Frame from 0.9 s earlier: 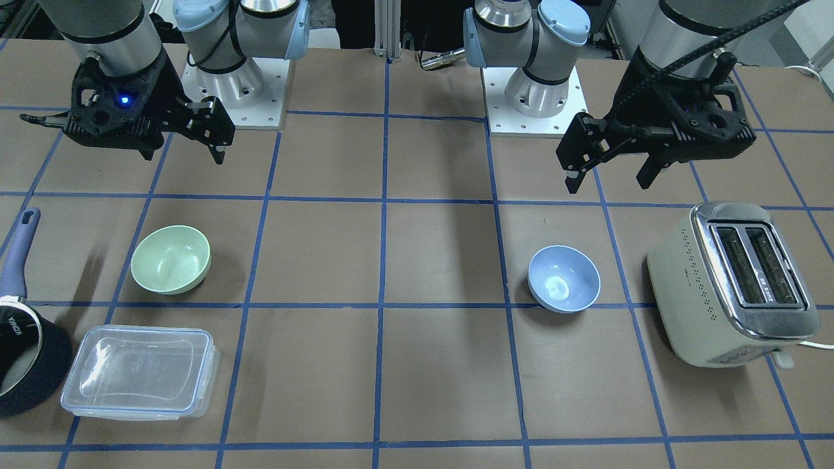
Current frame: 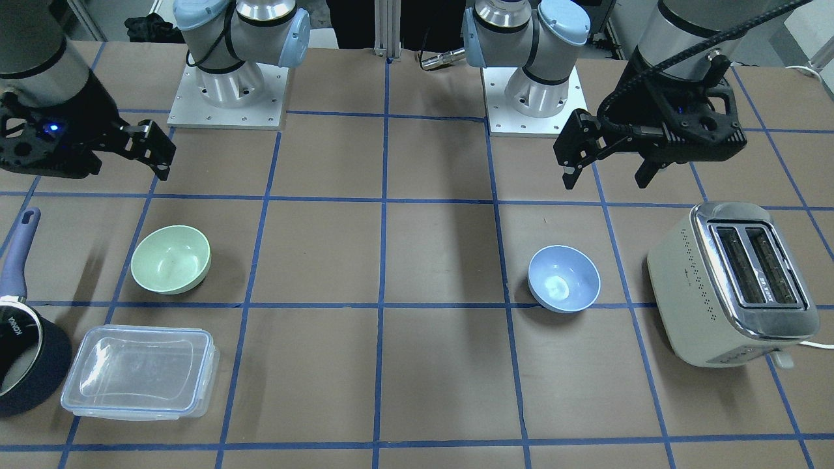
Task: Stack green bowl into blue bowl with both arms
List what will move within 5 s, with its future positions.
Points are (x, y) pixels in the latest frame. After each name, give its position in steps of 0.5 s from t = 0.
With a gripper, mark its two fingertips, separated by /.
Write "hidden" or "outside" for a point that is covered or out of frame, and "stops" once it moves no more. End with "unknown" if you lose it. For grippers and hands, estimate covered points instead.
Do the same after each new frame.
green bowl: (171, 259) (171, 259) (171, 259) (171, 259) (167, 259) (162, 259) (154, 251) (139, 224) (137, 212) (145, 211) (195, 224)
blue bowl: (564, 279) (564, 279) (564, 279) (564, 279) (560, 278) (553, 278) (523, 277) (437, 276) (392, 279) (379, 287) (373, 290)
robot's left gripper: (637, 184)/(570, 185) (634, 184)/(568, 185) (617, 192)/(555, 193) (577, 234)/(526, 235) (553, 265)/(509, 266) (537, 272)/(510, 273) (497, 280)/(495, 280) (395, 273)/(393, 273) (352, 282)/(349, 282) (373, 286)/(346, 286) (492, 273)/(432, 270)
robot's right gripper: (165, 177)/(103, 171) (99, 226)/(42, 220) (125, 263)/(76, 258) (157, 267)/(113, 263) (166, 266)/(128, 263) (144, 266)/(140, 266) (121, 256)/(119, 256) (100, 232)/(98, 232) (102, 218)/(100, 218) (106, 218)/(104, 218) (141, 225)/(138, 225)

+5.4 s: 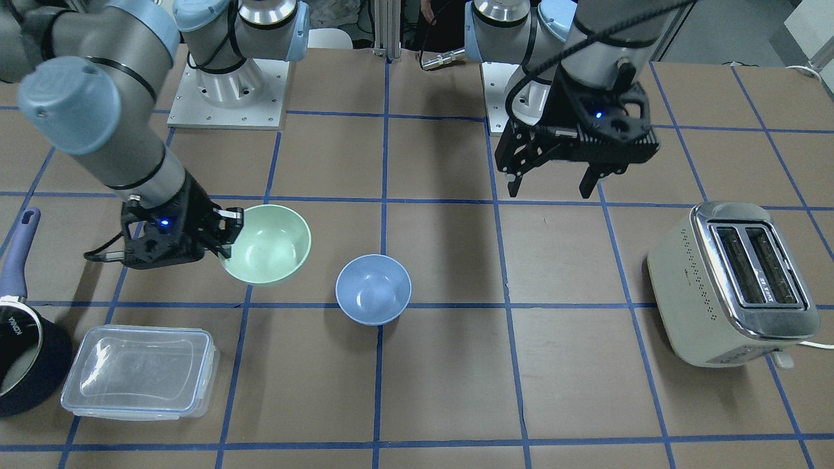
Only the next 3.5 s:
green bowl: (266, 244) (304, 254) (342, 265) (374, 274) (373, 280) stops
robot's left gripper: (579, 196)/(514, 195) (616, 187)/(549, 188) (611, 174)/(548, 176) stops
robot's right gripper: (227, 251)/(224, 251) (314, 268)/(312, 268) (331, 276)/(329, 276) (340, 280)/(338, 280) (344, 283)/(310, 290) (274, 246)/(218, 247) (231, 182)/(169, 178) (226, 163)/(163, 159)

